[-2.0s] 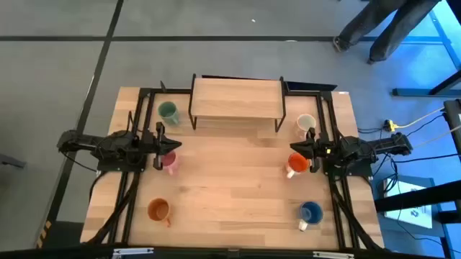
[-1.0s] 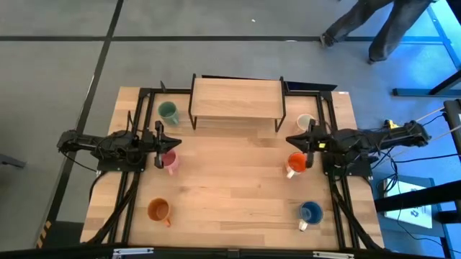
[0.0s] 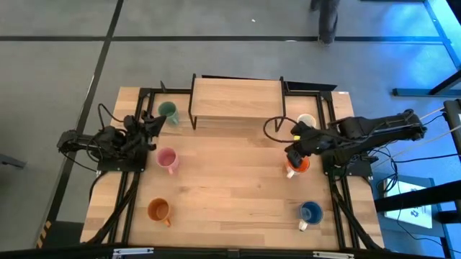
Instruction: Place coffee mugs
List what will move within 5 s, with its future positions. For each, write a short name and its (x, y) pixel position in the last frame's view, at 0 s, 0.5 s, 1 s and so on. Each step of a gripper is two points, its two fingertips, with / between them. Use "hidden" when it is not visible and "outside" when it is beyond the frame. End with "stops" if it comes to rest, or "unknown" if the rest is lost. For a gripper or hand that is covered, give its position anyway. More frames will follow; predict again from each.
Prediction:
orange and white mug: (296, 164) (296, 164) (296, 164) (297, 164) (297, 160) (294, 160) hidden (272, 115) hidden (276, 85) (276, 84)
robot's right gripper: (286, 151)/(286, 151) (290, 161)/(297, 157) (289, 167)/(297, 161) (285, 169)/(294, 164) (288, 165)/(289, 165) (284, 163)/(284, 163) (276, 157)/(276, 157) (272, 128)/(272, 128) (273, 95)/(273, 95) (269, 91)/(269, 91) (270, 87)/(270, 87)

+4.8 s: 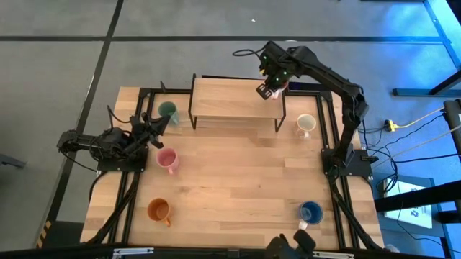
robot's right gripper: (270, 88)/(270, 88) (269, 88)/(269, 88) (267, 89)/(270, 86) (263, 86)/(267, 82) (272, 76)/(277, 72) (284, 88)/(290, 84) (277, 98)/(282, 96) (273, 95)/(278, 92) (269, 97)/(273, 94) (271, 85)/(276, 81) (252, 80)/(257, 75)

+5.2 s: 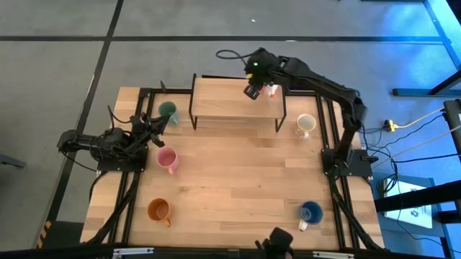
white mug: (305, 126) (305, 126) (305, 126) (305, 126) (305, 126) hidden hidden (304, 129) (287, 137) (270, 144) (256, 148)
robot's right gripper: (252, 81)/(256, 75) (258, 81)/(261, 75) (244, 99)/(247, 93) (276, 115)/(279, 110) (296, 128)/(303, 124) (297, 128)/(304, 124) (299, 130)/(301, 129) (300, 135)/(300, 134) (284, 146)/(284, 146) (266, 153)/(266, 153) (249, 153)/(249, 153)

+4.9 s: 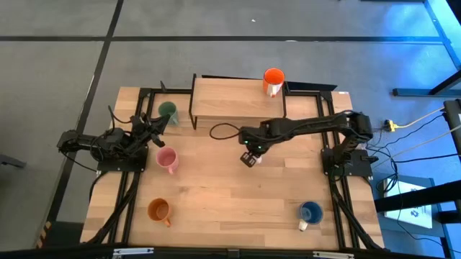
white mug: (257, 148) (250, 147) (249, 147) (249, 147) (249, 147) (249, 147) (249, 147) (249, 147) (247, 148) (247, 136) (249, 106)
robot's left gripper: (170, 115)/(170, 115) (170, 115)/(170, 115) (170, 115)/(171, 117) (184, 111)/(187, 116) (224, 119)/(228, 125) (244, 125)/(249, 130) (243, 133)/(248, 138) (242, 137)/(246, 142) (244, 140)/(245, 142) (246, 131)/(246, 131) (246, 95)/(246, 96)
robot's right gripper: (252, 153)/(252, 153) (242, 155)/(244, 153) (247, 152)/(250, 144) (272, 152)/(276, 145) (279, 151)/(283, 143) (283, 150)/(287, 142) (288, 149)/(293, 141) (289, 149)/(293, 141) (289, 149)/(294, 141) (292, 145)/(296, 138) (299, 136)/(304, 129)

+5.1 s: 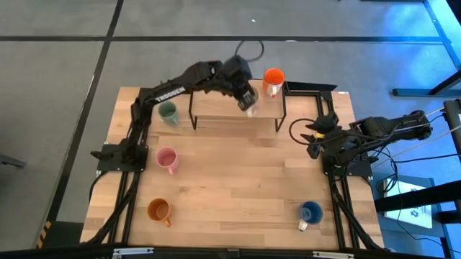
white mug: (249, 100) (245, 86) (247, 86) (249, 86) (249, 86) (253, 83) stops
robot's left gripper: (246, 89)/(246, 89) (240, 76)/(241, 77) (243, 78)/(244, 79) (244, 77)/(245, 78) (245, 77)/(247, 79) (246, 73)/(249, 76) (250, 71)/(253, 75) (252, 115)/(253, 120) (245, 150)/(245, 156) (216, 163)/(216, 169) (213, 169)/(213, 174)
robot's right gripper: (301, 135)/(305, 127) (301, 135)/(307, 129) (301, 136)/(306, 129) (301, 136)/(306, 130) (301, 136)/(306, 130) (301, 137)/(306, 131) (301, 137)/(306, 131) (291, 151)/(294, 143) (280, 176)/(281, 169) (273, 185)/(277, 178) (300, 224)/(307, 220)

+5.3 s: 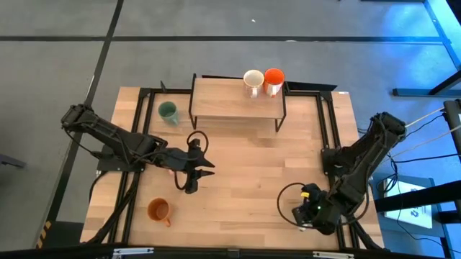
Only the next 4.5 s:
blue mug with white handle: (310, 214) (305, 212) (301, 210) (274, 187) (267, 176) stops
robot's left gripper: (215, 167)/(214, 173) (215, 165)/(215, 171) (215, 164)/(215, 170) (215, 164)/(215, 170) (215, 166)/(215, 171) (216, 165)/(216, 171) (227, 164)/(228, 172) (257, 155)/(260, 163) (259, 160)/(263, 167) (260, 162)/(264, 167)
robot's right gripper: (300, 218)/(308, 216) (295, 217)/(303, 214) (298, 215)/(298, 215) (270, 191)/(270, 191) (263, 180)/(263, 180) (258, 182)/(261, 179) (266, 183)/(270, 174) (295, 181)/(298, 172) (300, 182)/(303, 174) (300, 181)/(304, 173)

